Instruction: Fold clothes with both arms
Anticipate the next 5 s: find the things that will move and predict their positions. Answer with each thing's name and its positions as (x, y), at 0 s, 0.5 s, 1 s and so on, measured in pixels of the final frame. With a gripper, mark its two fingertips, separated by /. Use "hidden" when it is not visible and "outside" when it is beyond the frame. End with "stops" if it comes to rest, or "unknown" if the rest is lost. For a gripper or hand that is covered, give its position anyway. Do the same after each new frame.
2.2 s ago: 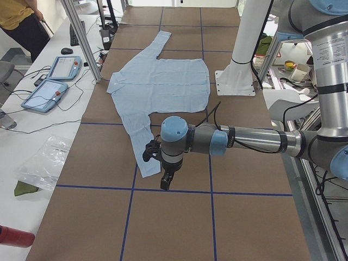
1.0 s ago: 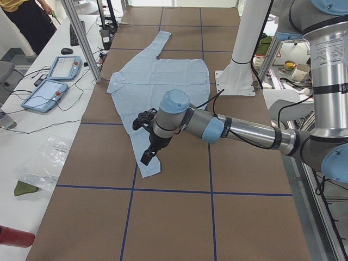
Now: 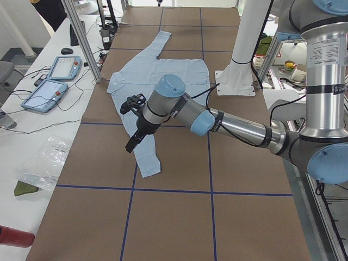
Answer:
robot's right gripper: (159, 6)/(158, 2) (156, 25)/(155, 21) (157, 31)/(157, 27) (158, 31)/(158, 28) (160, 31)/(160, 29) (161, 33)/(161, 31) (161, 32)/(161, 32) (157, 29)/(157, 29) (150, 28)/(150, 28) (143, 41)/(143, 41) (138, 49)/(138, 49)

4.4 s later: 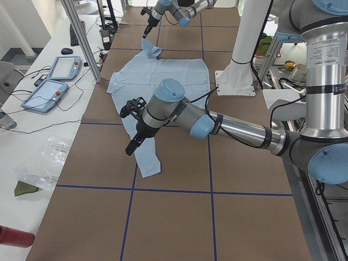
robot's left gripper: (129, 153)/(141, 140) (129, 155)/(141, 142) (129, 157)/(141, 143) (129, 158)/(141, 144) (129, 159)/(141, 145) (122, 158)/(135, 145) (133, 167)/(143, 152) (146, 171)/(151, 156) (155, 168)/(157, 157) (157, 169)/(158, 159) (157, 170)/(159, 160)
robot's right gripper: (144, 38)/(144, 38) (139, 47)/(139, 47) (136, 59)/(136, 59) (137, 71)/(137, 71) (134, 75)/(138, 69) (132, 62)/(136, 56) (140, 37)/(141, 32) (152, 20)/(151, 16) (154, 18)/(153, 13) stops

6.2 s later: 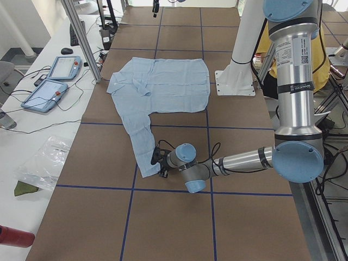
light blue long-sleeved shirt: (156, 96) (156, 96) (156, 96) (157, 95) (158, 92) (159, 89) stops
robot's left gripper: (160, 172)/(162, 162) (159, 170)/(160, 164) (159, 167)/(159, 167) (149, 158)/(149, 158) (131, 126)/(131, 126) (131, 82)/(131, 82) (137, 64)/(137, 64) (144, 62)/(144, 62) (149, 63)/(150, 58) (152, 68)/(155, 58) (164, 78)/(169, 68)
robot's right gripper: (155, 18)/(154, 13) (155, 18)/(154, 13) (155, 18)/(154, 13) (155, 18)/(154, 13) (155, 18)/(155, 13) (156, 18)/(155, 13) (155, 18)/(155, 14) (155, 18)/(155, 14) (155, 19)/(155, 14) (157, 25)/(157, 20) (170, 41)/(172, 37)

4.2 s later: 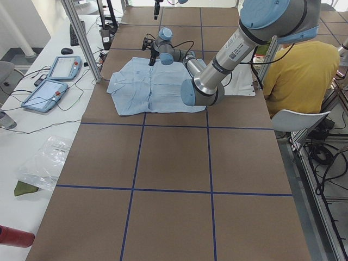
robot's left gripper: (150, 65)/(152, 56) (158, 73)/(162, 62) (172, 86)/(176, 75) (194, 102)/(195, 91) (201, 110)/(201, 101) (202, 113)/(201, 107) (202, 111)/(202, 108) (202, 107)/(202, 107) (202, 104)/(202, 103) stops
robot's right gripper: (156, 20)/(155, 16) (161, 32)/(162, 27) (182, 48)/(184, 43) (192, 50)/(193, 45) (192, 50)/(193, 45) (192, 50)/(193, 45) (192, 50)/(193, 45) (192, 50)/(193, 45) (193, 48)/(194, 44) (192, 49)/(192, 45) (192, 52)/(192, 49)

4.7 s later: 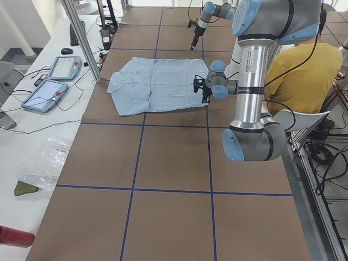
light blue long-sleeved shirt: (159, 85) (159, 85) (159, 85) (159, 85) (159, 85) (159, 85) (159, 85) (163, 83) (169, 80) (175, 77) (172, 79)
robot's left gripper: (203, 103)/(203, 103) (202, 102)/(202, 102) (202, 102)/(202, 102) (202, 103)/(202, 103) (202, 103)/(202, 103) (202, 102)/(202, 102) (202, 102)/(202, 102) (202, 101)/(202, 101) (206, 87)/(206, 87) (222, 68)/(222, 68) (204, 70)/(204, 70)
robot's right gripper: (191, 50)/(192, 46) (192, 54)/(193, 50) (195, 57)/(196, 54) (198, 60)/(198, 57) (199, 61)/(199, 58) (199, 61)/(199, 59) (199, 61)/(200, 60) (199, 60)/(199, 60) (204, 46)/(204, 46) (212, 32)/(212, 32) (203, 34)/(203, 34)

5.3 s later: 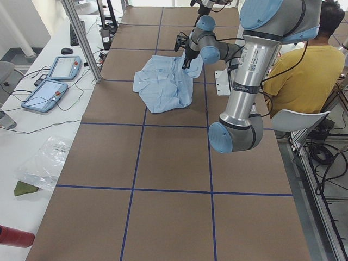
light blue long-sleeved shirt: (167, 82) (166, 82) (164, 82) (162, 83) (161, 83) (160, 84) (160, 84) (160, 84) (160, 84) (160, 84) (159, 87)
robot's left gripper: (183, 69)/(183, 69) (161, 77)/(161, 77) (150, 94)/(150, 94) (144, 100)/(144, 100) (142, 100)/(142, 100) (142, 101)/(145, 97) (154, 104)/(159, 94) (174, 108)/(177, 97) (181, 107)/(182, 100) (183, 102)/(183, 102) (179, 105)/(179, 105)
robot's right gripper: (193, 32)/(193, 32) (173, 39)/(173, 39) (157, 49)/(157, 49) (152, 50)/(152, 50) (151, 50)/(151, 50) (150, 52)/(152, 48) (151, 51)/(153, 45) stops

